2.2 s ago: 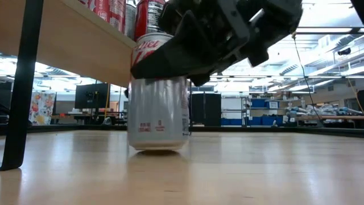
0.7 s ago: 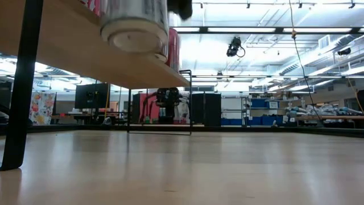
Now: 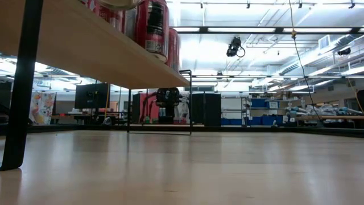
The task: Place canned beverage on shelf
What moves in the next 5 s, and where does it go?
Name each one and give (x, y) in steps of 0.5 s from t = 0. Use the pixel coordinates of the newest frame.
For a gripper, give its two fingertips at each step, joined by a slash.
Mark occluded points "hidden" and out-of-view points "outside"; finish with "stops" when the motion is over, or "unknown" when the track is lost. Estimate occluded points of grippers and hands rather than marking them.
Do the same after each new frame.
silver Diet Coke can: (118, 1) hidden hidden hidden (92, 1) stops
black robot gripper: outside outside outside outside outside outside outside outside outside (180, 20)/(185, 16) (169, 36)/(174, 35)

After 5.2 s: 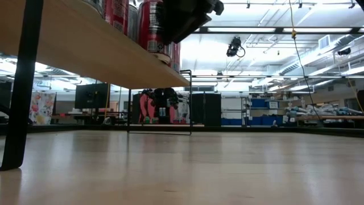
black robot gripper: (165, 43)/(169, 42) (170, 40)/(175, 40) (176, 38)/(180, 38) (181, 36)/(185, 35) (199, 39)/(203, 38) (222, 48)/(226, 48) (223, 34)/(226, 36) (206, 9)/(209, 10) outside (221, 1)/(221, 9) (228, 9)/(227, 17)

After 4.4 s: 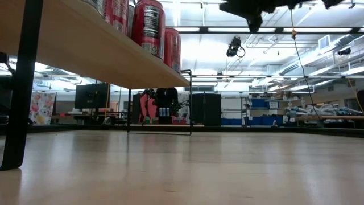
black robot gripper: (220, 0)/(220, 7) (226, 7)/(226, 15) (233, 15)/(232, 24) (232, 27)/(232, 35) (221, 45)/(221, 52) (213, 51)/(214, 58) (223, 38)/(222, 46) (249, 34)/(247, 42) (266, 33)/(263, 42) (272, 40)/(269, 48) (274, 48)/(272, 55)

